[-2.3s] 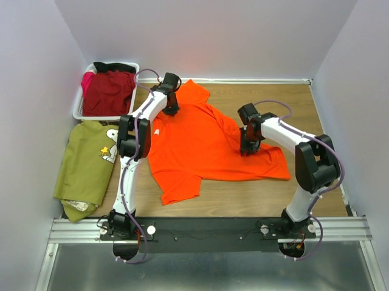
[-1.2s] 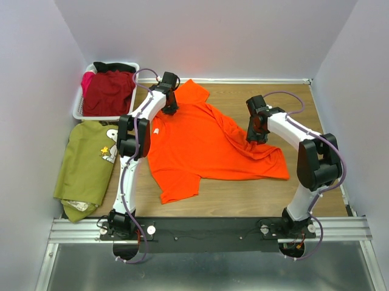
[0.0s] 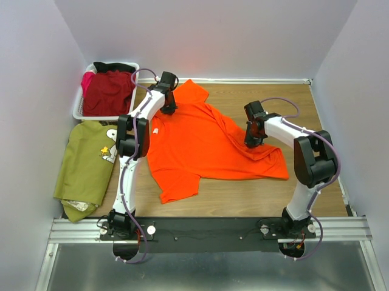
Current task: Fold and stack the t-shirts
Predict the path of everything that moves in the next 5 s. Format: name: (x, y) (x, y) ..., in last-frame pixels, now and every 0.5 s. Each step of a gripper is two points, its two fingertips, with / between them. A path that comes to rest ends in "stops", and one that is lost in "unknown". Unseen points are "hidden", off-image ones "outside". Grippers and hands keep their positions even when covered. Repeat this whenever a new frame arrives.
orange t-shirt: (201, 145) (204, 143) (210, 140) (211, 137) (212, 136) (212, 136) (213, 135) (213, 134) stops
robot's left gripper: (170, 113)/(171, 113) (169, 113)/(169, 113) (168, 113)/(169, 113) (168, 113)/(169, 113) (168, 114)/(168, 113) (168, 114)/(168, 113) (168, 114)/(168, 114) (168, 113)/(168, 113) (162, 115)/(163, 115) (174, 136)/(175, 136) (174, 156)/(175, 156)
robot's right gripper: (249, 146)/(249, 146) (264, 125)/(264, 125) (274, 109)/(274, 109) (273, 106)/(274, 106) (272, 103)/(274, 104) (275, 98)/(275, 98) (276, 99)/(276, 99) (270, 83)/(275, 85) (284, 70)/(296, 75) (278, 145)/(287, 150) (277, 150)/(286, 154)

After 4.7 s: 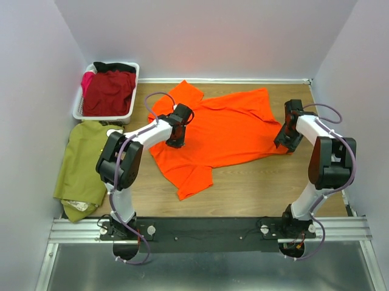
orange t-shirt: (214, 132) (214, 132) (213, 119) (216, 112) (217, 114) (218, 115) (218, 115) (217, 115) stops
robot's left gripper: (176, 146)/(177, 147) (173, 157)/(174, 157) (163, 135)/(164, 135) (168, 114)/(169, 114) (158, 111)/(160, 111) (171, 129)/(174, 129) (174, 131)/(176, 130) (173, 128)/(175, 127) (168, 123)/(169, 123) (160, 127)/(163, 126) (179, 153)/(183, 153)
robot's right gripper: (278, 147)/(287, 152) (278, 149)/(287, 154) (275, 141)/(284, 146) (274, 133)/(282, 137) (274, 133)/(282, 137) (248, 124)/(257, 125) (194, 130)/(202, 128) (188, 145)/(195, 143) (190, 149)/(197, 146) (190, 148)/(198, 145) (209, 135)/(220, 134)

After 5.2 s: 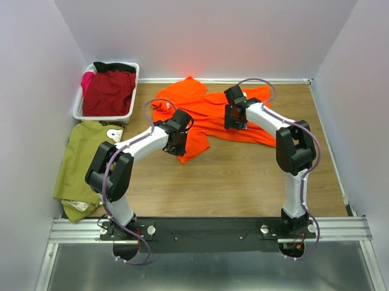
orange t-shirt: (215, 117) (215, 117) (215, 117) (214, 117) (213, 119) (213, 121) (212, 121) (212, 121) (213, 109) (215, 85) (215, 85)
robot's left gripper: (179, 155)/(183, 155) (181, 161)/(185, 162) (183, 160)/(187, 160) (182, 159)/(182, 159) (160, 156)/(160, 156) (151, 151)/(151, 151) (153, 151)/(153, 151) (152, 152)/(152, 152) (151, 115)/(151, 115) (129, 50)/(129, 50) (117, 44)/(117, 44)
robot's right gripper: (226, 129)/(236, 129) (229, 130)/(240, 131) (236, 127)/(247, 128) (253, 134)/(263, 135) (271, 143)/(282, 147) (272, 152)/(281, 155) (271, 155)/(278, 157) (273, 152)/(273, 152) (284, 118)/(284, 118) (301, 78)/(301, 78) (313, 68)/(313, 68)

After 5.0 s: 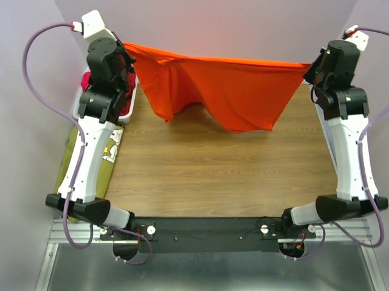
orange t-shirt: (215, 85) (210, 84) (213, 60) (206, 63) (207, 89) (213, 71) (205, 66) (204, 116) (204, 129) stops
robot's left gripper: (117, 44)/(117, 44) (125, 1)/(125, 1) (121, 1)/(121, 1) (92, 4)/(92, 4) (111, 1)/(111, 1) (122, 1)/(122, 1) (127, 55)/(127, 55) (136, 130)/(136, 130) (139, 152)/(139, 152) (137, 152)/(137, 152) (137, 140)/(137, 140)
robot's right gripper: (313, 67)/(313, 67) (309, 41)/(309, 41) (310, 36)/(310, 36) (320, 57)/(320, 57) (306, 53)/(306, 53) (307, 36)/(307, 36) (288, 97)/(288, 97) (269, 151)/(269, 151) (267, 166)/(267, 166) (268, 164)/(268, 164) (271, 156)/(271, 156)

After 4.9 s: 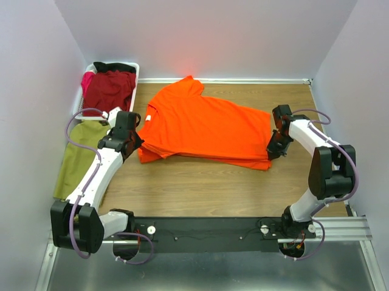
orange t-shirt: (204, 127) (203, 124) (202, 123) (202, 121) (202, 121) (202, 121) (202, 121) (202, 121) (202, 121) (207, 128) (211, 132)
robot's left gripper: (137, 143)/(137, 143) (138, 126)/(138, 126) (141, 118)/(141, 118) (146, 110)/(146, 110) (149, 106)/(157, 104) (147, 108)/(157, 105) (148, 133)/(158, 132) (144, 140)/(154, 139) (136, 140)/(146, 139) (131, 147)/(140, 147) (134, 130)/(143, 129)
robot's right gripper: (271, 159)/(271, 159) (271, 145)/(271, 145) (269, 138)/(269, 138) (266, 141)/(266, 141) (266, 140)/(266, 140) (265, 120)/(274, 125) (264, 136)/(274, 140) (261, 147)/(269, 151) (262, 153)/(268, 156) (272, 159)/(279, 161) (280, 155)/(287, 157)

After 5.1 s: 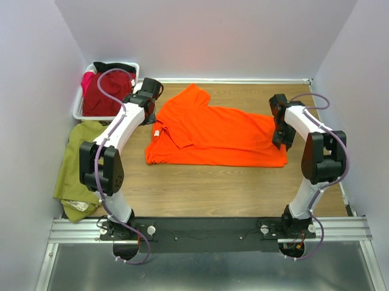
robot's left gripper: (139, 125)/(148, 123) (172, 134)/(181, 134) (175, 142)/(184, 142) (180, 146)/(182, 146) (182, 134)/(182, 134) (184, 126)/(187, 127) (176, 120)/(180, 121) (177, 138)/(181, 138) (182, 137)/(186, 137) (185, 123)/(188, 123) (182, 116)/(185, 117)
robot's right gripper: (280, 148)/(287, 150) (277, 135)/(284, 138) (276, 135)/(283, 138) (275, 135)/(283, 138) (274, 136)/(282, 138) (273, 136)/(280, 139) (269, 136)/(277, 139) stops

